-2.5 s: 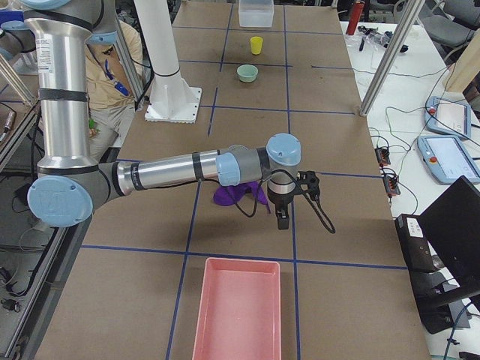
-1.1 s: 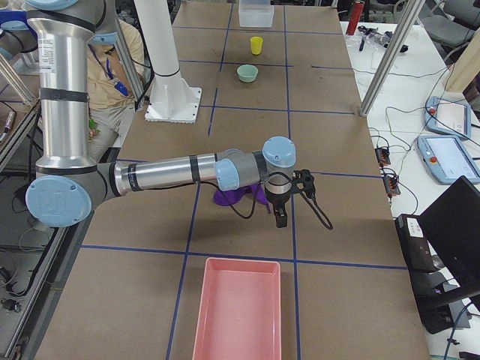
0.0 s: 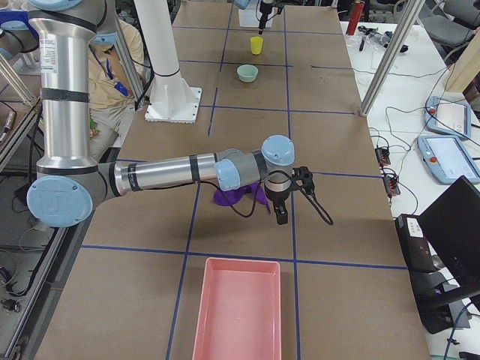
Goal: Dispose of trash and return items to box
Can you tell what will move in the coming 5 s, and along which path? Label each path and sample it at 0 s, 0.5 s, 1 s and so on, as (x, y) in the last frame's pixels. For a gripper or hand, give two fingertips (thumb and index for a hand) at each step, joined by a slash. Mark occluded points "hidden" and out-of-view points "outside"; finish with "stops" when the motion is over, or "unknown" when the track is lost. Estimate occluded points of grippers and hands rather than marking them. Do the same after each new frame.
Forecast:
yellow cup: (257, 45) (257, 45) (258, 44) (259, 43) hidden hidden hidden (263, 4) (262, 7) (261, 11) (260, 14)
hand on the left: (95, 130)/(92, 136) (95, 128)/(92, 135) (95, 129)/(92, 136) (95, 130)/(92, 137) (95, 130)/(92, 137) (95, 130)/(92, 137) (95, 130)/(92, 137) (96, 131)/(93, 138) (101, 133)/(98, 140) (106, 136)/(102, 143) (109, 138)/(106, 145)
hand on the right: (110, 51)/(105, 47) (110, 51)/(105, 47) (110, 51)/(105, 47) (110, 51)/(105, 47) (111, 51)/(105, 47) (111, 51)/(106, 47) (110, 51)/(105, 47) (109, 55)/(104, 52) (109, 83)/(106, 84) (110, 112)/(109, 116) (110, 134)/(111, 142)
robot's left gripper: (262, 33)/(258, 39) (260, 37)/(256, 43) (259, 42)/(257, 45) (260, 41)/(260, 41) (275, 14)/(275, 15) outside outside (261, 4)/(261, 4) (260, 10)/(260, 11) stops
robot's right gripper: (274, 199)/(281, 222) (274, 199)/(280, 222) (274, 199)/(280, 221) (274, 196)/(281, 219) (274, 193)/(281, 215) (273, 192)/(280, 215) (273, 194)/(279, 216) (272, 194)/(279, 217) (273, 194)/(279, 217) (270, 189)/(276, 211) (265, 184)/(271, 205)

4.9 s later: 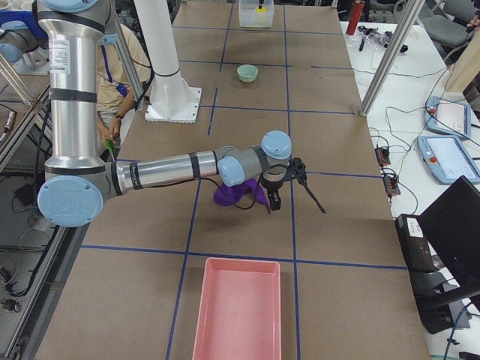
purple cloth: (240, 191) (240, 191) (240, 191) (240, 191) (239, 191) (246, 196) (265, 207) (266, 230) (252, 265) (233, 303) (232, 313)
hand on the left: (109, 138)/(106, 145) outside outside outside outside outside (102, 134)/(97, 140) stops
hand on the right: (110, 134)/(111, 142) (111, 135)/(111, 143) (112, 136)/(112, 144) outside outside (104, 133)/(105, 143) (99, 127)/(103, 141) (98, 126)/(103, 141) stops
robot's left gripper: (259, 11)/(259, 12) (265, 5)/(265, 9) outside/(274, 0) outside (277, 6)/(279, 10) (266, 26)/(269, 31) (258, 51)/(261, 57) (256, 58)/(258, 65) (255, 59)/(257, 66) (252, 63)/(253, 70) (246, 69)/(247, 74)
robot's right gripper: (266, 185)/(272, 206) (262, 177)/(264, 197) (256, 168)/(253, 187) (246, 174)/(242, 190) (241, 183)/(241, 185) (257, 176)/(257, 176) (271, 186)/(271, 187) (267, 220)/(267, 221) (242, 267)/(242, 268) (231, 299)/(231, 300) (227, 313)/(227, 314)

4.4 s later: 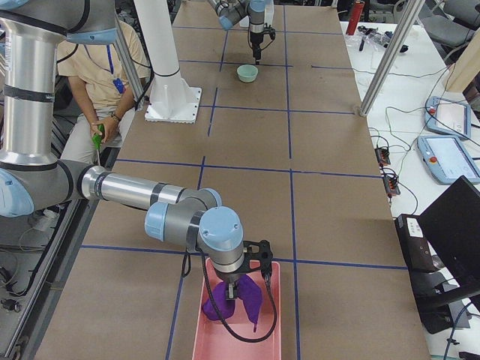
pale green bowl: (247, 73) (247, 73) (246, 73) (246, 73) (259, 50) (272, 27) hidden hidden (258, 1) (256, 4) (255, 6)
purple cloth: (233, 300) (232, 310) (231, 321) (230, 331) (230, 328) stops
hand on the left: (101, 133)/(97, 139) (100, 132)/(97, 139) (100, 132)/(96, 139) (100, 131)/(96, 139) (101, 130)/(97, 138) (102, 129)/(98, 136) (103, 130)/(99, 137) (103, 130)/(100, 138) (102, 131)/(98, 140) (97, 138)/(92, 147) (94, 141)/(89, 151)
hand on the right: (97, 124)/(101, 139) (96, 124)/(100, 139) (96, 124)/(99, 139) (95, 124)/(99, 139) (96, 124)/(101, 138) (97, 124)/(102, 136) (98, 124)/(103, 136) (99, 124)/(104, 136) (98, 124)/(104, 137) (98, 118)/(99, 129) (97, 113)/(97, 123)
robot's left gripper: (253, 61)/(255, 68) (247, 67)/(248, 74) (245, 72)/(245, 74) (245, 72)/(245, 72) (253, 61)/(253, 62) (274, 32)/(274, 32) (281, 1)/(281, 1) outside outside outside outside
robot's right gripper: (233, 290)/(233, 291) (228, 311)/(228, 312) (224, 313)/(224, 318) (231, 298)/(233, 324) (251, 279)/(256, 311) (270, 253)/(275, 283) (282, 217)/(287, 244) (283, 201)/(287, 226) (283, 199)/(287, 224) stops

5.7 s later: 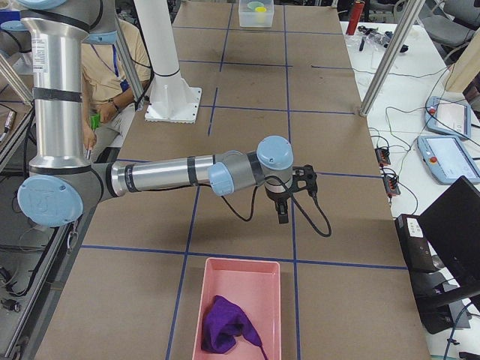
hand on the left: (95, 140)/(89, 149) outside outside outside outside outside (99, 122)/(97, 130) (104, 124)/(99, 130) (103, 129)/(98, 135) (101, 134)/(97, 140) (101, 134)/(97, 141)
hand on the right: (97, 113)/(98, 122) (97, 110)/(98, 119) (96, 106)/(98, 115) (97, 105)/(99, 115) (98, 110)/(100, 122) (99, 117)/(102, 131) (99, 119)/(103, 134) (101, 121)/(105, 136) stops
robot's left gripper: outside outside/(275, 1) (270, 10)/(267, 16) (268, 10)/(265, 15) (272, 5)/(270, 12) (273, 3)/(270, 11) stops
robot's right gripper: (279, 194)/(284, 219) (278, 193)/(283, 217) (278, 195)/(282, 218) (278, 192)/(282, 215) (277, 190)/(282, 213) (277, 188)/(282, 210) (273, 193)/(279, 215) (272, 196)/(277, 218) (267, 190)/(273, 213) (262, 195)/(268, 217) (256, 203)/(261, 226)

